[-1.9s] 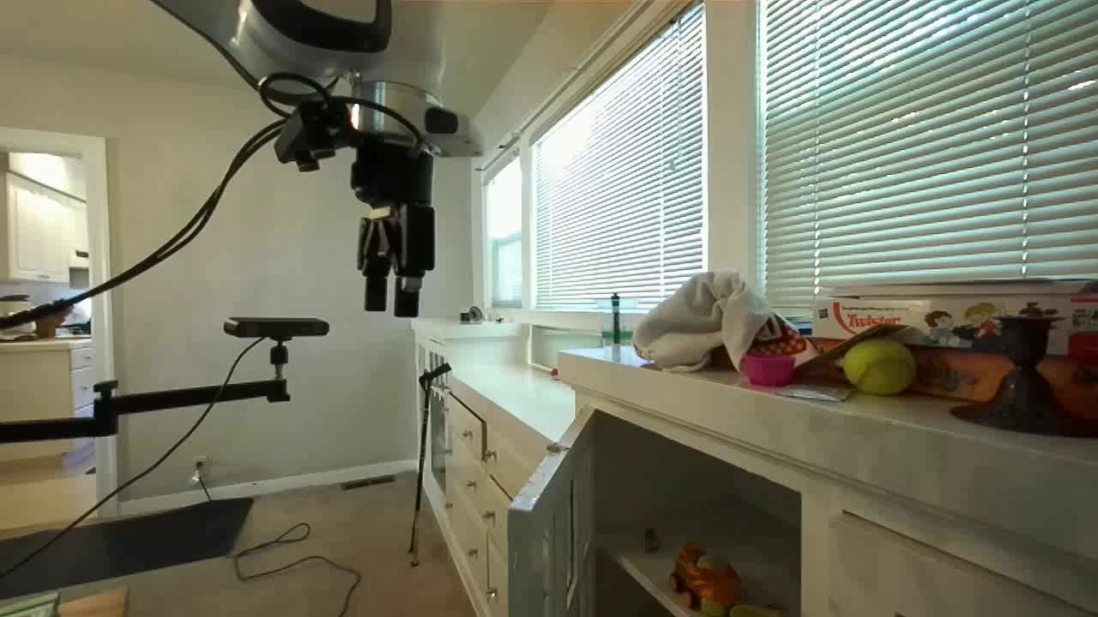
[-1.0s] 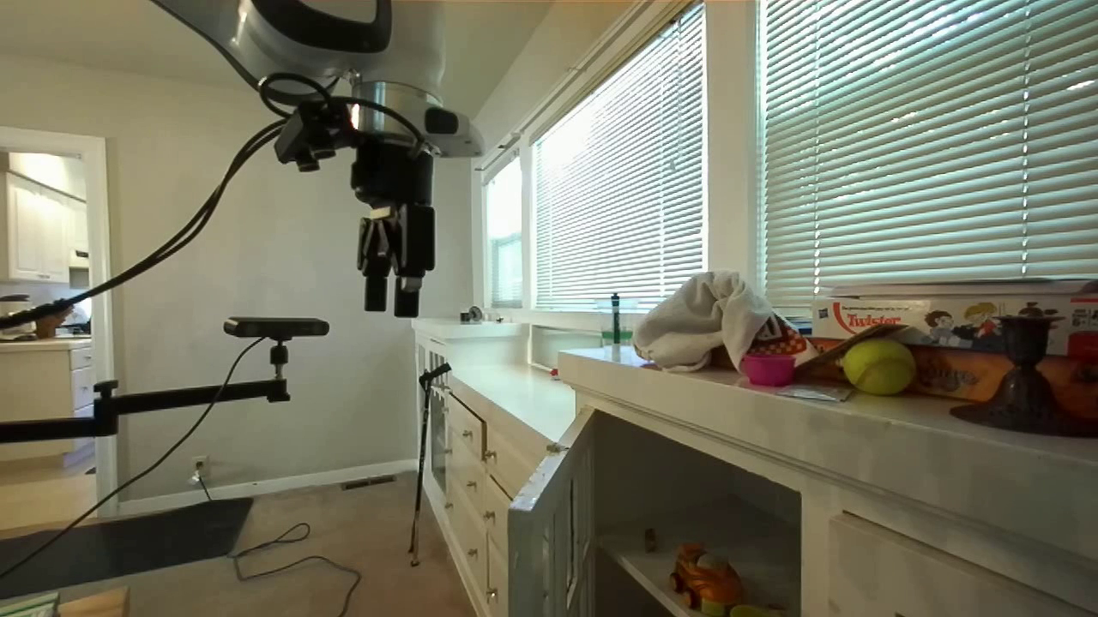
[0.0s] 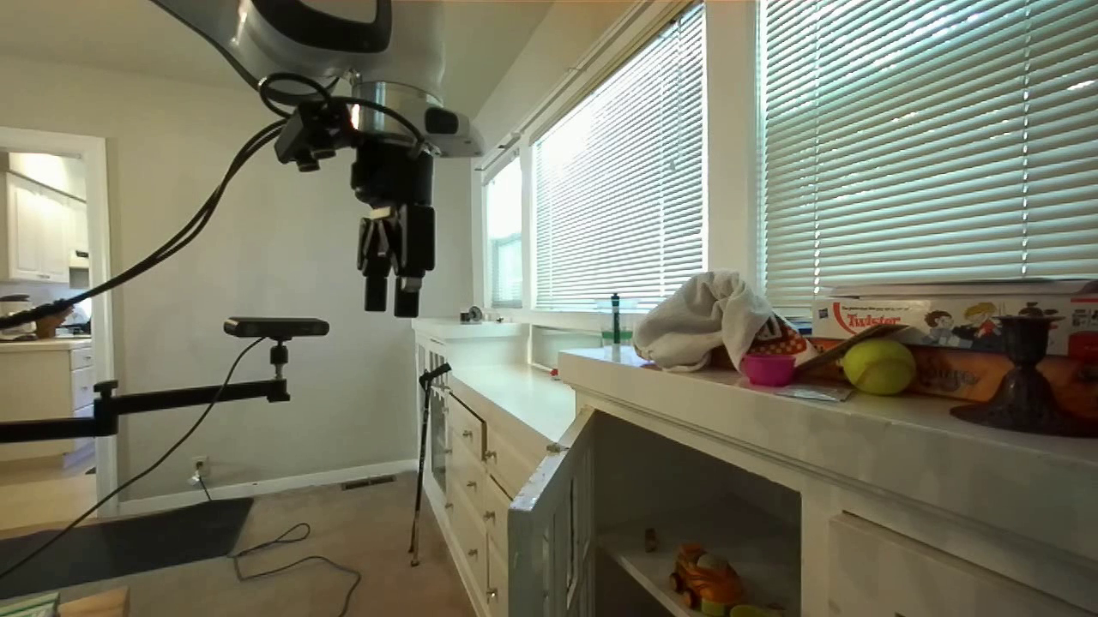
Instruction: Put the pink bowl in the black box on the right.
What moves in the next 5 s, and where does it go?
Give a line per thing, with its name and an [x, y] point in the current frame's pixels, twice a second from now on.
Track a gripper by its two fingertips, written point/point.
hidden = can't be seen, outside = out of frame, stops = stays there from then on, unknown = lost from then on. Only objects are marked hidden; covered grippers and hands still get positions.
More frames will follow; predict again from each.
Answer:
gripper: [404, 317]/[376, 312] [404, 317]/[376, 312] [404, 317]/[376, 312] [404, 317]/[376, 312] [404, 317]/[376, 312] [404, 317]/[376, 312] [404, 317]/[376, 312] [404, 317]/[376, 312] [423, 311]/[394, 307] [490, 294]/[458, 292] [570, 275]/[536, 276]

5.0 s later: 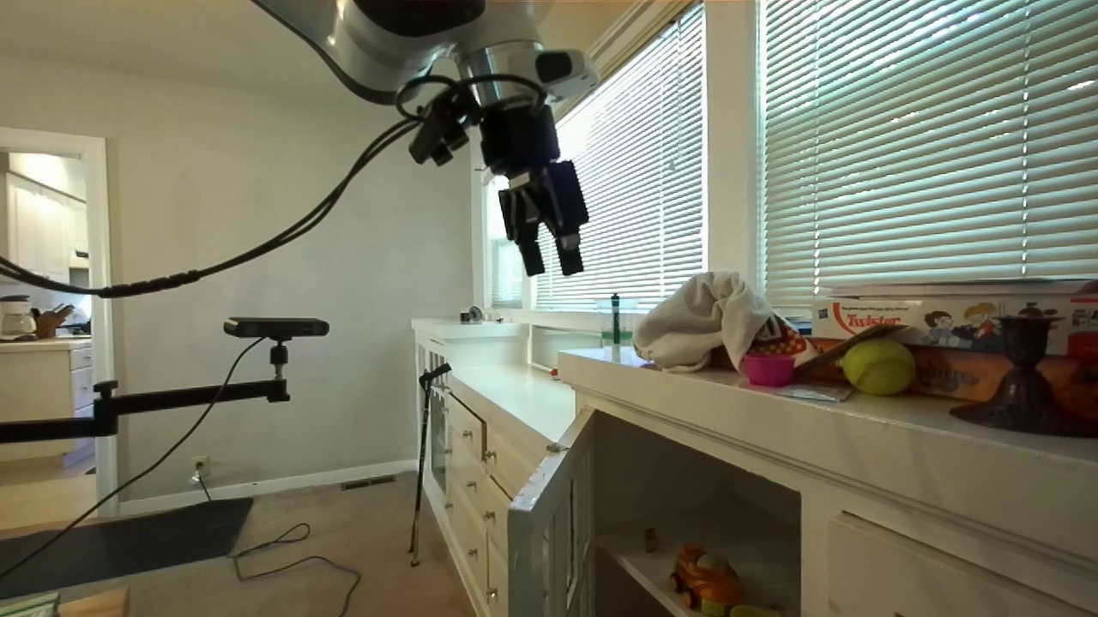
gripper: [570, 275]/[536, 276] [630, 276]/[591, 276] [656, 289]/[612, 289] [708, 285]/[659, 288] [719, 285]/[669, 289] [724, 284]/[672, 288] [738, 299]/[682, 301] [749, 321]/[694, 320] [787, 332]/[729, 330] [805, 347]/[746, 344] [807, 358]/[748, 354]

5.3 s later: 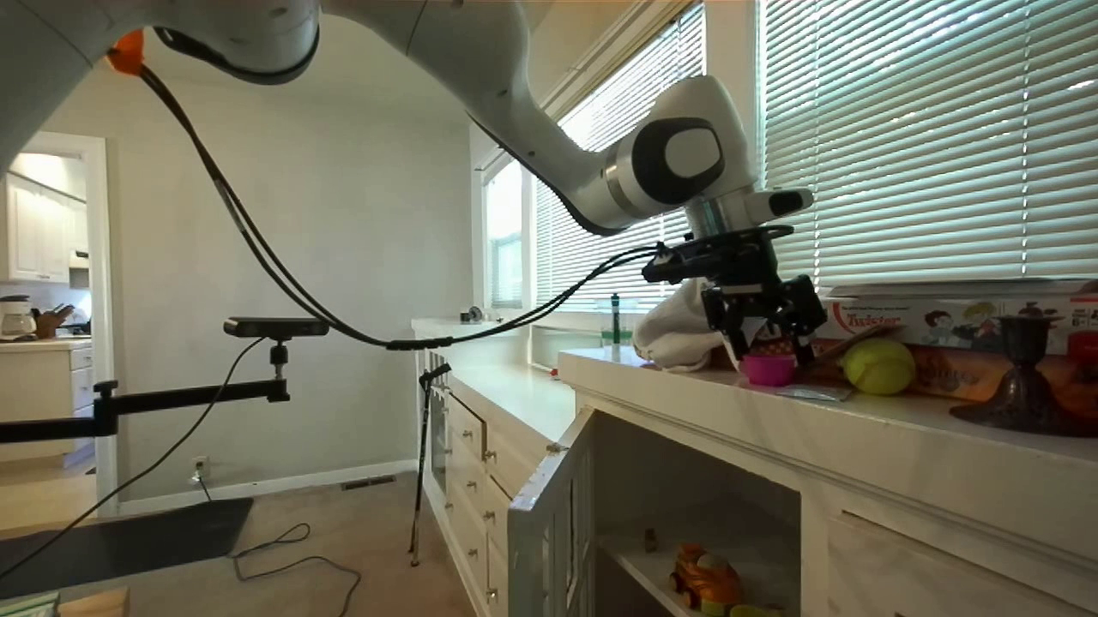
pink bowl: [769, 368] [769, 368] [768, 368] [769, 363] [797, 305] [853, 248] [976, 211] [1076, 180] hidden hidden hidden
gripper: [803, 363]/[745, 358] [799, 363]/[742, 358] [791, 368]/[753, 364] [793, 365]/[756, 361] [807, 298]/[771, 300] [876, 236]/[838, 242] [1007, 199]/[960, 210] outside outside outside outside

